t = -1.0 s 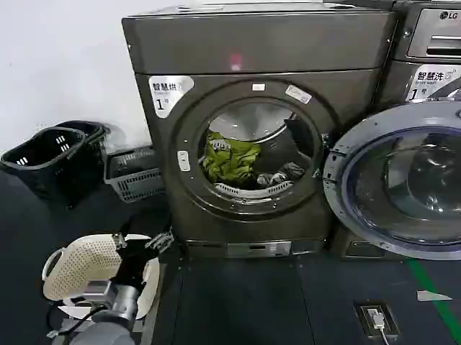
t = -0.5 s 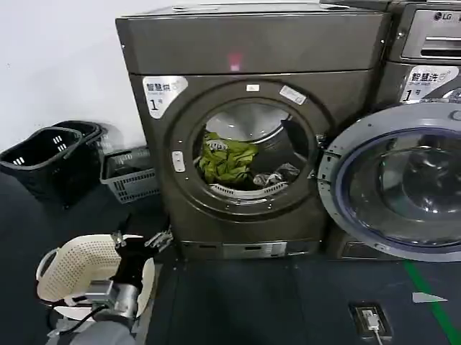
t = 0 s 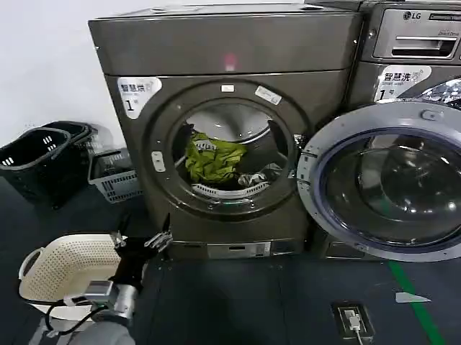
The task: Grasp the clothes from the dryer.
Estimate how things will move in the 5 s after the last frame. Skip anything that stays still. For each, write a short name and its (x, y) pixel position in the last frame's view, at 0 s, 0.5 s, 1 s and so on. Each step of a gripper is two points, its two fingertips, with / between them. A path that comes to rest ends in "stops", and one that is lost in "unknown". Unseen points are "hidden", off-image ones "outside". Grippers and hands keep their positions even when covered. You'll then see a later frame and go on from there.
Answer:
gray and white garment: (260, 176) (245, 176) (231, 176) (225, 177) (223, 183) (221, 192) (221, 201) stops
black two-finger gripper: (130, 213)/(169, 213) (130, 213)/(169, 213) (131, 213)/(169, 213) (133, 213)/(171, 213) (134, 211)/(173, 211) (135, 211)/(173, 212) (134, 212)/(173, 215) (136, 211)/(177, 214) (155, 194)/(189, 197) (173, 178)/(201, 180) (186, 178)/(208, 184)

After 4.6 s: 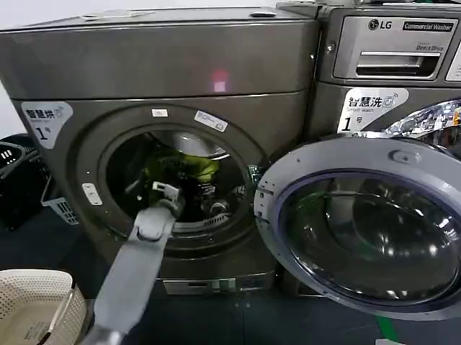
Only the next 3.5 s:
gray and white garment: (221, 203) (221, 203) (221, 203) (221, 203) (222, 203) (223, 202) (226, 194) (228, 183)
black two-finger gripper: (176, 175)/(204, 177) (188, 179)/(209, 186) (200, 183)/(215, 195) (210, 187)/(219, 202) (214, 191)/(220, 200) (217, 192)/(221, 197) (218, 183)/(222, 187) (213, 169)/(218, 173)

